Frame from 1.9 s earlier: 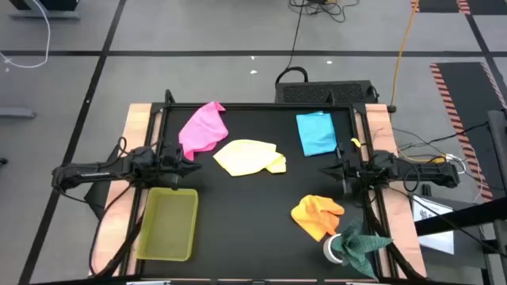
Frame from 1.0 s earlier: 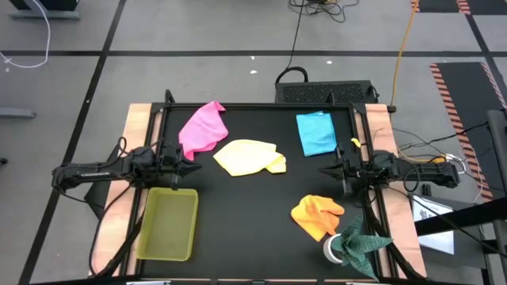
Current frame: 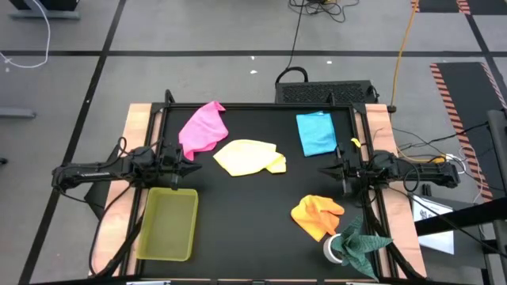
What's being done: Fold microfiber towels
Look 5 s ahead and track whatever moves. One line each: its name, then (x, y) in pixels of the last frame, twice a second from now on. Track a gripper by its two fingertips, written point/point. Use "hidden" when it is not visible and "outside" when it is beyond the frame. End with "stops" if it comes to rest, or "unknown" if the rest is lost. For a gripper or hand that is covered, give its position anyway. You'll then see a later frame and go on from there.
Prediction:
pink microfiber towel: (203, 131) (203, 131) (203, 131) (203, 131) (203, 131) (203, 131) (203, 131) (202, 131) (202, 131) (206, 133) (219, 138)
left gripper: (202, 165)/(202, 167) (197, 148)/(197, 150) (189, 131)/(189, 134) (212, 143)/(210, 148) (221, 129)/(217, 142) (212, 127)/(215, 139) (209, 127)/(213, 139) (209, 128)/(212, 136) (209, 130)/(211, 134) (213, 131)/(214, 134) (223, 132)/(224, 135)

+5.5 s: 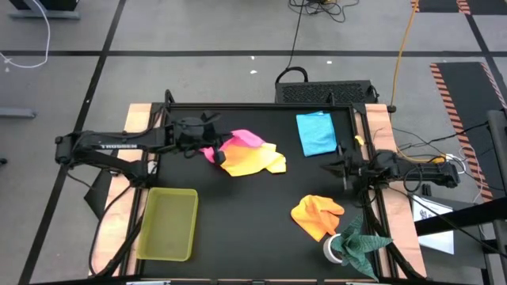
pink microfiber towel: (231, 143) (231, 142) (231, 142) (231, 143) (231, 143) (234, 152) (244, 179) (256, 208) (256, 200) (256, 192) (256, 190)
left gripper: (233, 134)/(233, 136) (233, 122)/(233, 124) (231, 121)/(231, 123) (231, 121)/(231, 123) (231, 121)/(231, 123) (222, 135)/(222, 138) (217, 158)/(217, 160) (218, 179)/(218, 182) (220, 182)/(220, 184) (223, 184)/(223, 187) (225, 184)/(225, 186)
right gripper: (320, 165)/(320, 167) (316, 156)/(316, 159) (288, 158)/(286, 167) (269, 153)/(266, 162) (251, 147)/(246, 158) (264, 151)/(262, 157) (281, 171)/(280, 174) (293, 197)/(293, 199) (290, 196)/(290, 198) (287, 195)/(287, 197) (285, 193)/(285, 195)

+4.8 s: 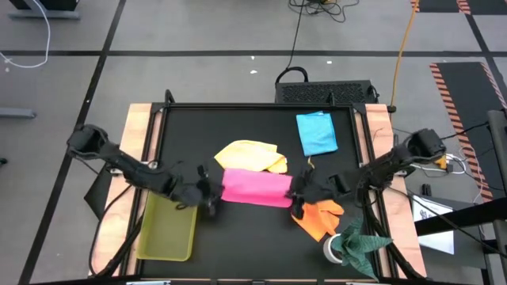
pink microfiber towel: (257, 188) (255, 193) (254, 198) (258, 216) (266, 241) (257, 202) (256, 203) stops
left gripper: (224, 186)/(224, 188) (226, 180)/(226, 182) (227, 174)/(227, 177) (223, 192)/(223, 194) (215, 225)/(215, 227) (223, 179)/(223, 181) (222, 189)/(222, 191) (221, 199)/(221, 201) (220, 205)/(220, 207) stops
right gripper: (285, 194)/(285, 196) (285, 191)/(285, 193) (284, 187)/(284, 190) (290, 202)/(289, 205) (299, 229)/(299, 232) (290, 177)/(290, 179) (287, 188)/(287, 193) (284, 200)/(284, 206) (282, 207)/(282, 216) stops

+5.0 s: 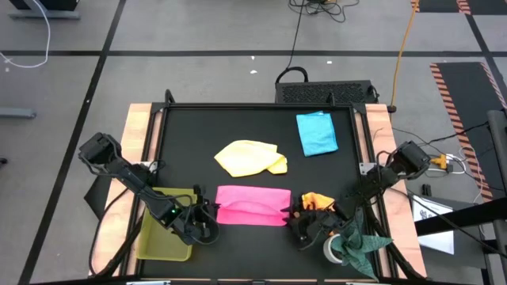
pink microfiber towel: (253, 205) (253, 205) (253, 201) (253, 192) (251, 202) (251, 208) (252, 213) stops
left gripper: (220, 205)/(220, 207) (220, 205)/(220, 207) (220, 193)/(220, 196) (219, 165)/(219, 167) (219, 192)/(219, 195) (220, 213)/(220, 216) (220, 221)/(220, 224) (221, 221)/(220, 225) (220, 221)/(218, 229) (219, 216)/(220, 230) (218, 208)/(224, 222)
right gripper: (280, 211)/(283, 219) (282, 209)/(283, 213) (285, 196)/(285, 198) (289, 167)/(289, 169) (282, 194)/(282, 196) (282, 208)/(282, 210) (287, 211)/(287, 214) (286, 215)/(286, 218) (286, 219)/(286, 226) (286, 216)/(284, 228) (287, 208)/(280, 227)

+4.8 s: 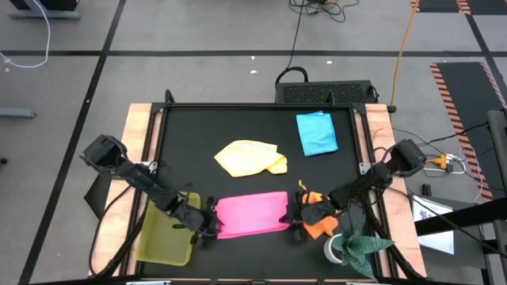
left gripper: (219, 208)/(224, 225) (218, 208)/(225, 218) (225, 203)/(231, 207) (227, 196)/(232, 200) (230, 190)/(233, 194) (227, 188)/(230, 195) (235, 188)/(237, 193) (238, 194)/(240, 200) (235, 185)/(238, 190) (238, 184)/(241, 192) (242, 191)/(245, 197)
right gripper: (285, 210)/(279, 221) (291, 206)/(282, 237) (281, 206)/(284, 217) (282, 210)/(286, 220) (283, 214)/(288, 224) (281, 218)/(276, 224) (281, 225)/(276, 231) (276, 218)/(272, 221) (276, 221)/(272, 224) (273, 222)/(268, 225) (274, 225)/(269, 228)

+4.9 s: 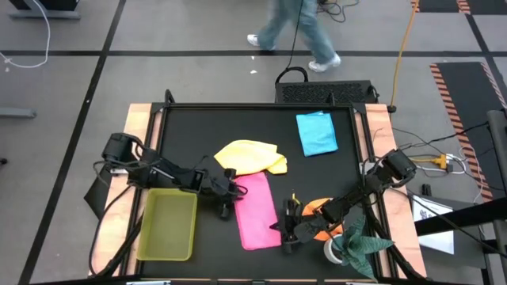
left gripper: (242, 192)/(244, 198) (246, 188)/(247, 193) (241, 202)/(244, 210) (237, 216)/(240, 227) (235, 226)/(240, 238) (237, 229)/(244, 239) (238, 233)/(248, 241) (239, 232)/(249, 237) (240, 231)/(249, 234) (244, 234)/(247, 236) (240, 241)/(242, 244)
right gripper: (274, 225)/(269, 227) (273, 227)/(269, 230) (271, 222)/(268, 227) (269, 216)/(268, 224) (268, 215)/(268, 224) (270, 220)/(270, 228) (271, 225)/(272, 233) (276, 230)/(269, 235) (273, 230)/(270, 233) (271, 234)/(269, 237) (274, 243)/(273, 245)

